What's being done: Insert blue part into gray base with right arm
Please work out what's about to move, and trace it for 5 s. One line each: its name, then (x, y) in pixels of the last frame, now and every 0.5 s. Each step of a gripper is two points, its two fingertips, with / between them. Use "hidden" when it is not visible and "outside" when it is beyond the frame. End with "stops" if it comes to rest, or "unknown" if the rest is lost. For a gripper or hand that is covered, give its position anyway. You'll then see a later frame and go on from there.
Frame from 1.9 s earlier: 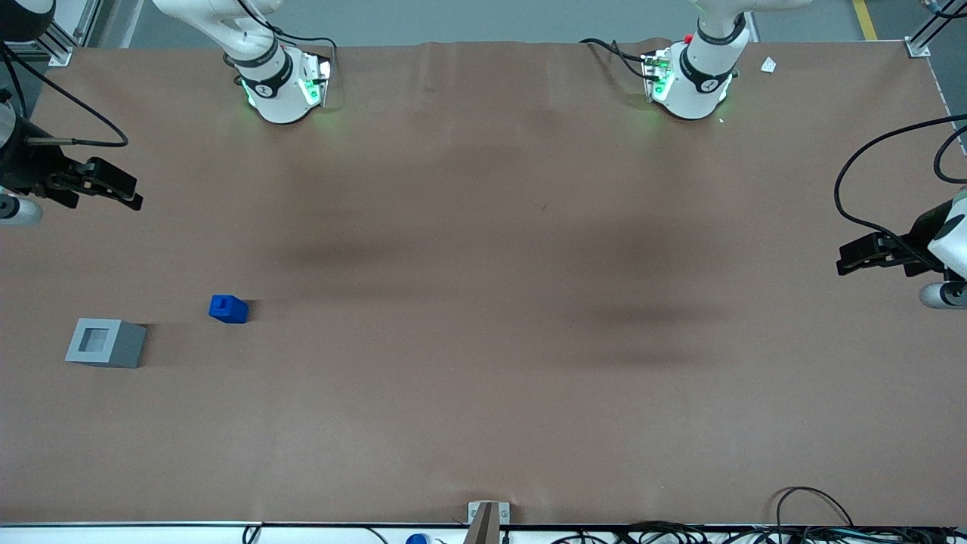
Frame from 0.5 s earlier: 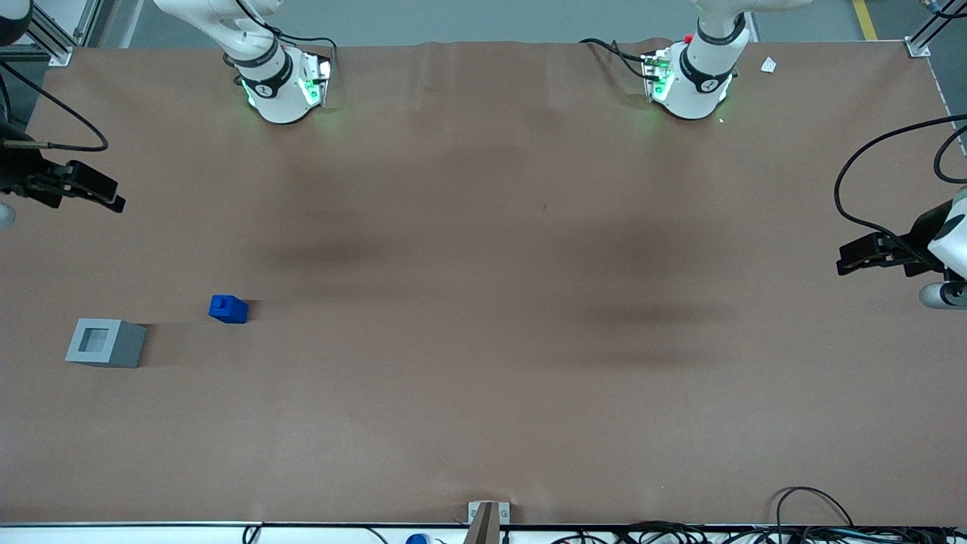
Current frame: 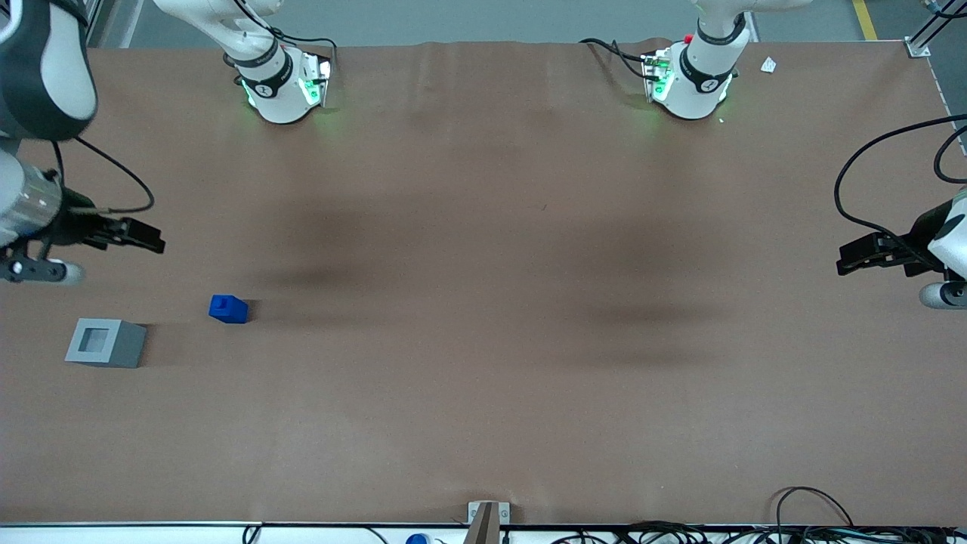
blue part: (228, 308) (228, 308) (228, 308) (228, 308) (228, 308) (228, 308) (228, 308) (227, 310) (220, 311) (175, 314) (117, 316)
gripper: (109, 244)/(161, 247) (150, 288)/(196, 290) (181, 307)/(219, 310) (195, 308)/(229, 310) (201, 310)/(234, 312) (194, 309)/(227, 310) (199, 309)/(231, 309) (205, 307)/(233, 307) (209, 307)/(230, 308) (154, 312)/(177, 314) (95, 314)/(119, 317)

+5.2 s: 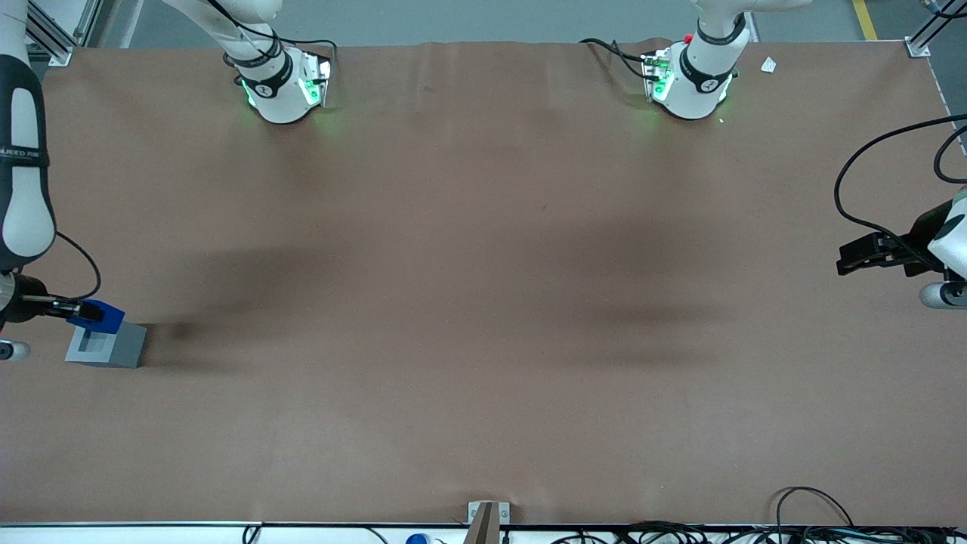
blue part: (98, 316) (82, 325) (78, 338) (72, 337) (77, 335) (81, 335) stops
gripper: (77, 313)/(101, 316) (62, 321)/(86, 325) (59, 336)/(83, 339) (52, 334)/(76, 336) (58, 334)/(82, 335) (60, 334)/(84, 335) (62, 334)/(86, 334) (65, 334)/(88, 334) (69, 333)/(92, 334) (62, 332)/(101, 333) (41, 334)/(86, 334)

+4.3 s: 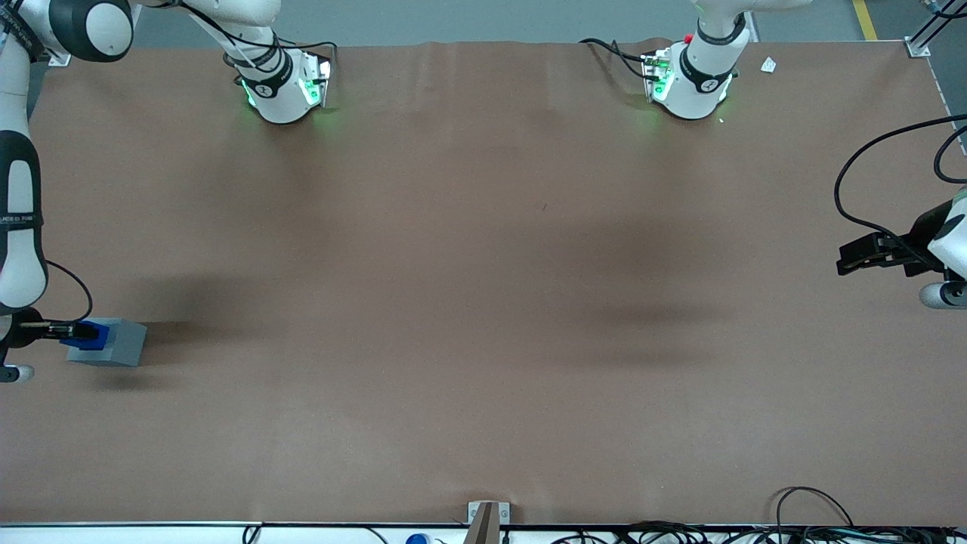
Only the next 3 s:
gripper: (69, 333)/(97, 334) (54, 335)/(97, 336) (2, 311)/(52, 311) (11, 270)/(69, 268) (38, 223)/(101, 216) (61, 191)/(124, 185) (74, 192)/(134, 192)

